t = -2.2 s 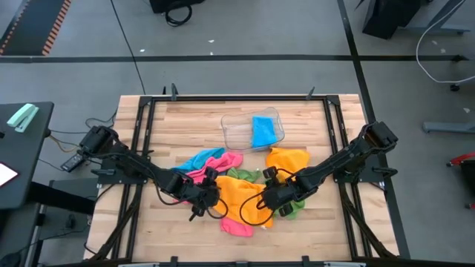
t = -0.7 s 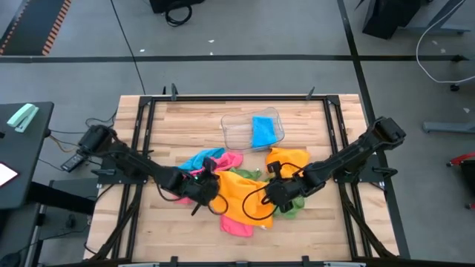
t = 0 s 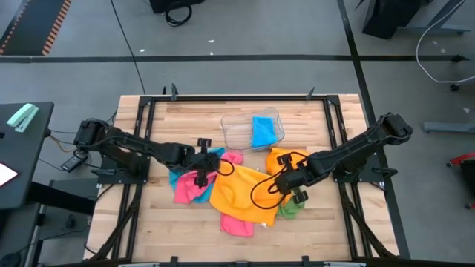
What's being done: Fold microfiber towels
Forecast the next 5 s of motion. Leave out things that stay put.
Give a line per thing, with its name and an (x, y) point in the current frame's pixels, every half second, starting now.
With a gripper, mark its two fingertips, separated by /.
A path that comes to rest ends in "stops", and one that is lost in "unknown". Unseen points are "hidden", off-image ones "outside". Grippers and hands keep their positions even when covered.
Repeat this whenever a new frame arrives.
robot's left gripper: (214, 161)/(214, 161) (223, 177)/(221, 181) (224, 183)/(222, 190) (224, 188)/(224, 190) (215, 198)/(214, 199) (212, 198)/(211, 199) (210, 204)/(206, 209) (210, 205)/(207, 209) stops
robot's right gripper: (281, 180)/(281, 180) (281, 180)/(280, 177) (278, 183)/(277, 176) (277, 187)/(275, 181) (278, 190)/(276, 185) (277, 191)/(276, 186) (269, 199)/(268, 193) (264, 211)/(263, 205) (259, 197)/(258, 190) (259, 206)/(256, 198) (254, 202)/(253, 197)

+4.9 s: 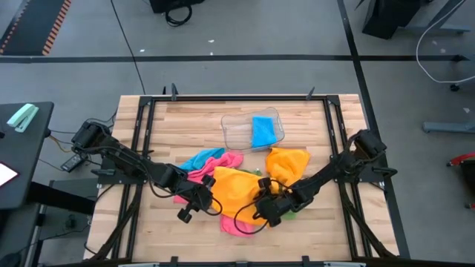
robot's right gripper: (255, 204)/(254, 198) (254, 200)/(254, 198) (253, 201)/(253, 197) (254, 200)/(253, 196) (254, 201)/(254, 197) (254, 200)/(254, 197) (253, 199)/(253, 195) (253, 197)/(253, 195) (254, 194)/(254, 192) (256, 200)/(255, 197) (254, 199)/(253, 194)

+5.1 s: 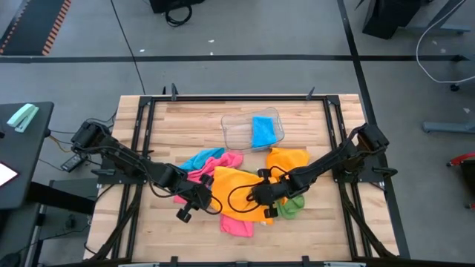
robot's left gripper: (209, 205)/(208, 206) (209, 205)/(208, 206) (208, 204)/(207, 205) (210, 199)/(209, 201) (210, 198)/(209, 200) (208, 199)/(207, 202) (211, 203)/(207, 210) (212, 198)/(206, 202) (216, 198)/(212, 201) (212, 207)/(211, 208) (206, 217)/(206, 218)
robot's right gripper: (255, 198)/(254, 194) (256, 195)/(256, 195) (258, 197)/(258, 197) (265, 216)/(265, 216) (269, 227)/(269, 227) (273, 225)/(273, 224) (276, 221)/(275, 213) (271, 211)/(271, 203) (271, 211)/(271, 203) (268, 204)/(268, 196) (265, 210)/(264, 201)

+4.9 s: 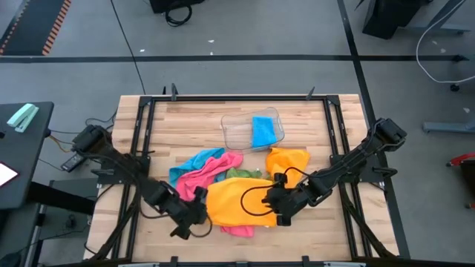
robot's left gripper: (208, 218)/(208, 219) (202, 218)/(201, 219) (204, 218)/(199, 227) (210, 213)/(207, 219) (207, 224)/(204, 228) (205, 228)/(203, 232) (207, 225)/(205, 229) (209, 217)/(203, 226) (208, 213)/(204, 217) (212, 219)/(209, 222) (211, 225)/(210, 225)
robot's right gripper: (266, 207)/(265, 198) (264, 210)/(263, 203) (264, 209)/(263, 203) (261, 209)/(261, 203) (247, 205)/(247, 200) (246, 197)/(246, 192) stops

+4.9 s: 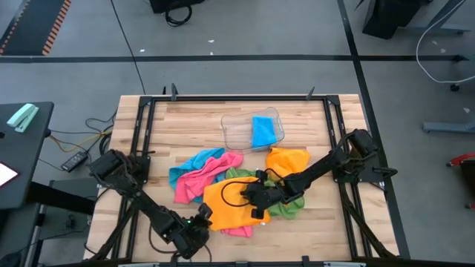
orange microfiber towel: (235, 203) (238, 203) (242, 203) (244, 203) (245, 202) (244, 202) (242, 200) (240, 200) (240, 200) (237, 196) (241, 194)
robot's left gripper: (212, 223)/(211, 225) (216, 221)/(216, 222) (224, 212)/(224, 213) (226, 210)/(225, 211) (227, 209)/(227, 210) (223, 207)/(222, 214) (217, 193)/(217, 204) (211, 184)/(213, 193) (211, 193)/(211, 193) (213, 194)/(213, 195) (213, 178)/(212, 180)
robot's right gripper: (244, 197)/(245, 192) (238, 207)/(238, 200) (232, 221)/(232, 210) (225, 225)/(227, 213) (225, 217)/(227, 208) (228, 213)/(228, 212) (230, 209)/(231, 208) (232, 207)/(232, 206) (232, 210)/(232, 210) (237, 208)/(237, 207) (252, 194)/(252, 193)

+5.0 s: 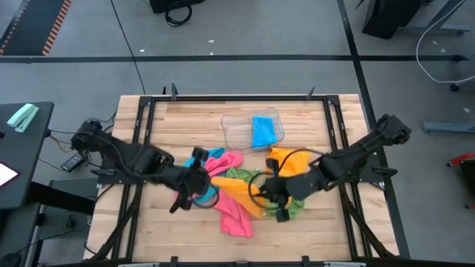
orange microfiber towel: (241, 194) (242, 168) (232, 156) (225, 183) (226, 195) (228, 207) (229, 219) (230, 216) (231, 213) stops
robot's left gripper: (213, 178)/(212, 180) (214, 140)/(213, 141) (204, 147)/(204, 148) (198, 193)/(197, 195) (194, 220)/(193, 221) (195, 236)/(194, 238) (201, 226)/(200, 228) (204, 205)/(204, 207) (205, 198)/(205, 199) (206, 191)/(205, 195) (203, 189)/(201, 200)
robot's right gripper: (252, 194)/(252, 193) (249, 154)/(249, 153) (241, 159)/(241, 158) (235, 210)/(234, 209) (233, 235)/(233, 234) (237, 251)/(237, 250) (243, 244)/(243, 244) (247, 219)/(247, 219) (249, 211)/(249, 210) (250, 208)/(249, 204) (255, 199)/(254, 189)

